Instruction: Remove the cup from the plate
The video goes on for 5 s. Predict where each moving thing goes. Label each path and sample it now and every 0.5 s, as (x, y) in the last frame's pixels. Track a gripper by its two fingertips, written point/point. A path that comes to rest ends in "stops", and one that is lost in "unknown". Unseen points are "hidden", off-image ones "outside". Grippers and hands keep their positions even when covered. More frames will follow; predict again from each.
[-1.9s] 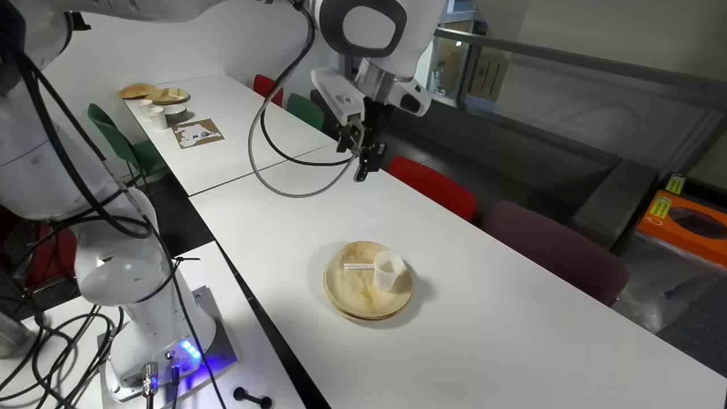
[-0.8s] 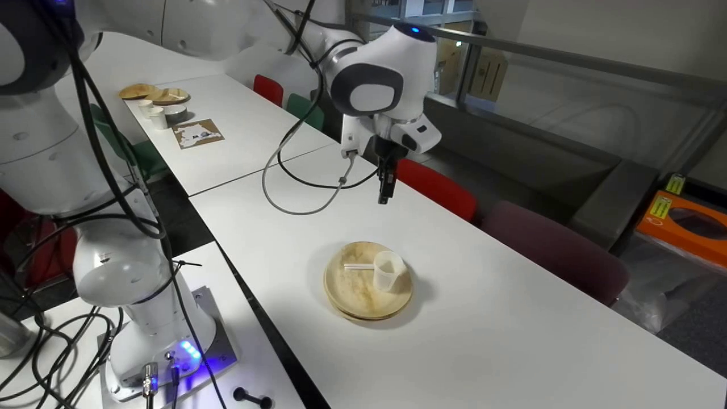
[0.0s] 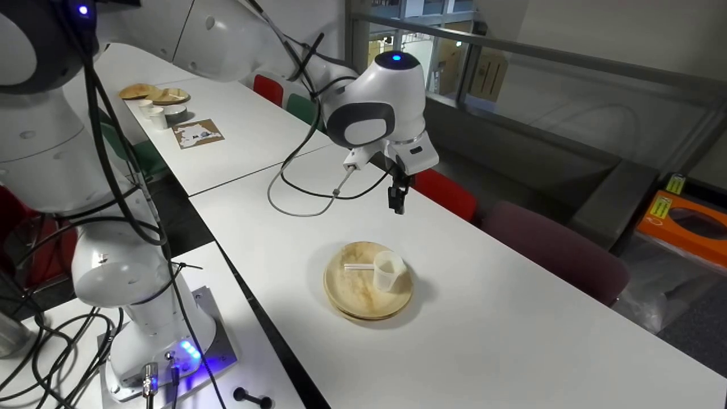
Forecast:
gripper: (402, 213)/(412, 187) (400, 214)/(411, 188) (390, 231)/(406, 207) (387, 246)/(406, 224) (385, 262)/(403, 241) (378, 267)/(396, 247) (373, 270)/(392, 251) (376, 271)/(390, 257) (378, 270)/(387, 261) (378, 271)/(386, 263) (378, 273)/(384, 267)

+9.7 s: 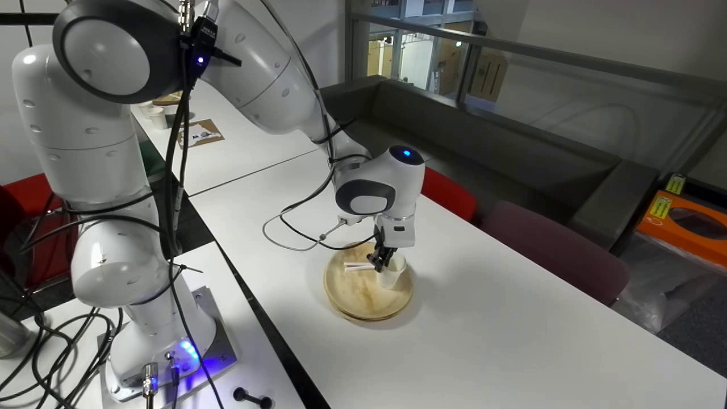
white paper cup: (390, 268) (390, 268) (390, 268) (389, 266) (388, 264) (387, 262) (387, 258) (394, 231) (376, 188) (350, 162) (336, 162)
gripper: (380, 272)/(385, 266) (380, 271)/(385, 266) (381, 270)/(384, 267) (382, 269)/(383, 269) (382, 268)/(383, 268) (384, 262)/(384, 262) (383, 258)/(383, 258) (388, 235)/(388, 234) (379, 187)/(379, 187) (347, 160)/(347, 159) (339, 159)/(339, 158)

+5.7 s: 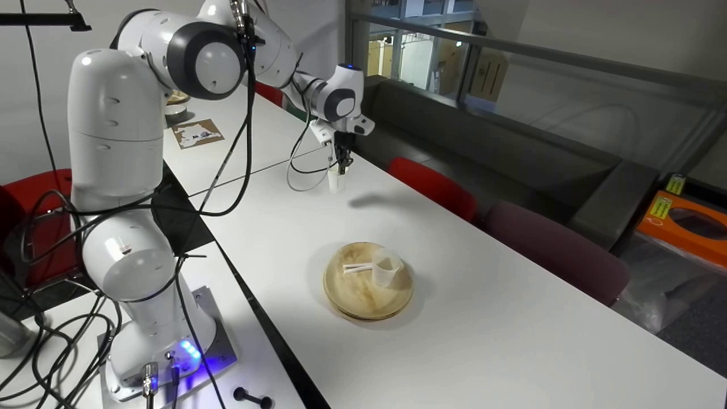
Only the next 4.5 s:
gripper: (342, 174)/(342, 174) (337, 183)/(337, 182) (337, 182)/(337, 181) (340, 179)/(339, 179) (333, 176)/(333, 176) (335, 178)/(335, 178) (338, 181)/(338, 180) (342, 183)/(337, 178) (346, 177)/(335, 166) (354, 164)/(341, 152)

